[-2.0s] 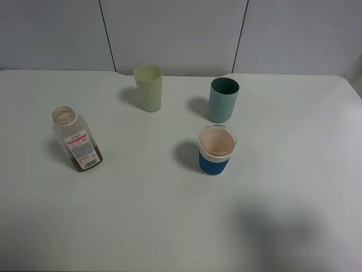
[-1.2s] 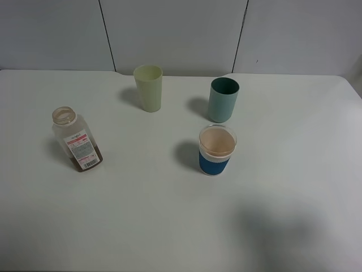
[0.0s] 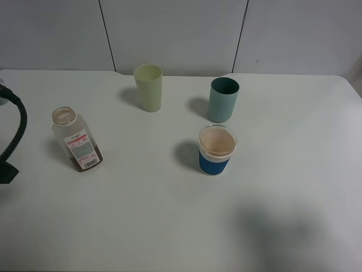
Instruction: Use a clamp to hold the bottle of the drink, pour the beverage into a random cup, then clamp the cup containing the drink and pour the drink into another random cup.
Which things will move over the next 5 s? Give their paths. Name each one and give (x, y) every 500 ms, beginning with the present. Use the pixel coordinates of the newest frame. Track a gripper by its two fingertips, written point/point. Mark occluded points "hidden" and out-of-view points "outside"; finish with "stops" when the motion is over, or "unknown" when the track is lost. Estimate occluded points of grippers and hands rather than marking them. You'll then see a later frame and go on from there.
clear plastic drink bottle: (78, 141) (78, 141) (78, 141) (78, 141) (78, 141) (78, 141) (78, 141) (79, 141) (76, 139) (59, 131) (41, 123)
left gripper: outside outside (70, 180)/(18, 151) (74, 162)/(27, 145) (88, 163)/(49, 147) (97, 159)/(56, 143) (104, 154)/(62, 137) (104, 152)/(68, 135) (92, 147)/(67, 135) (76, 144)/(50, 130) (60, 142)/(33, 125)

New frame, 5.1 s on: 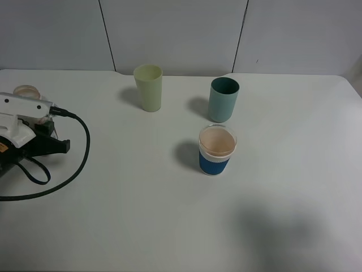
clear plastic drink bottle: (37, 121) (69, 110) (100, 100) (131, 93) (156, 96) (166, 99) (172, 96) (176, 92) (179, 89) (181, 88) (182, 87)
left gripper: (57, 142)/(29, 124) (82, 131)/(57, 104) (108, 121)/(85, 84) (134, 112)/(115, 70) (156, 114)/(148, 78) (162, 117)/(162, 82) (168, 114)/(171, 80) (169, 110)/(178, 79) (170, 109)/(182, 79) (171, 107)/(185, 78) (172, 106)/(186, 77)

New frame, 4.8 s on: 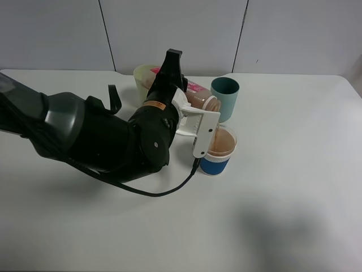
clear plastic drink bottle: (181, 88) (183, 86) (186, 86) (186, 84) (186, 83) (187, 81) (189, 79) (191, 76) (196, 72) (205, 68) (204, 72)
left gripper: (171, 107)/(185, 78) (173, 105)/(188, 76) (174, 104)/(190, 75) (175, 103)/(191, 74) (175, 101)/(192, 73) (176, 99)/(194, 72) (176, 97)/(196, 71) (178, 94)/(200, 68) (182, 90)/(207, 66) (191, 85)/(217, 64) (192, 89)/(212, 60)

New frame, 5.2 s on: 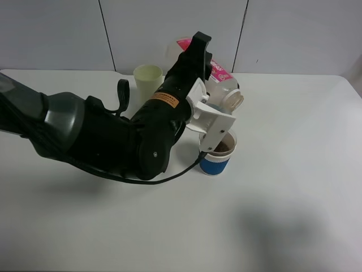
clear plastic drink bottle: (204, 73) (186, 78) (123, 63) (107, 79) (92, 94) (93, 107) (100, 116) (102, 119) stops
left gripper: (192, 90)/(210, 59) (183, 102)/(178, 60) (139, 94)/(102, 69) (123, 100)/(90, 83) (107, 106)/(79, 97) (108, 114)/(82, 106) (114, 122)/(89, 112) (116, 124)/(91, 114) (116, 124)/(92, 114) (119, 123)/(88, 110) (117, 118)/(76, 101)

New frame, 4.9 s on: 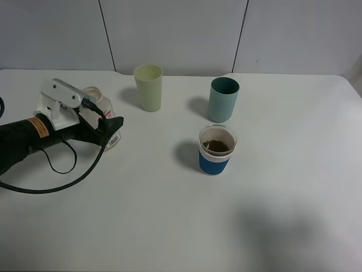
left gripper: (123, 120)/(82, 103) (88, 108)/(42, 95) (41, 54)/(0, 48) outside outside outside outside outside outside outside outside

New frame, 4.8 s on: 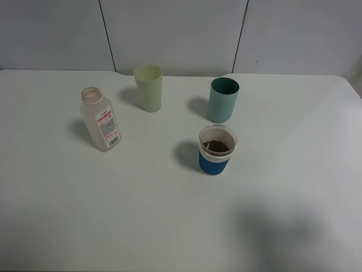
right gripper: outside outside outside outside outside outside (283, 67)/(283, 58) (224, 109)/(221, 100) (234, 151)/(231, 143) (237, 181)/(234, 174) (230, 192)/(226, 185)

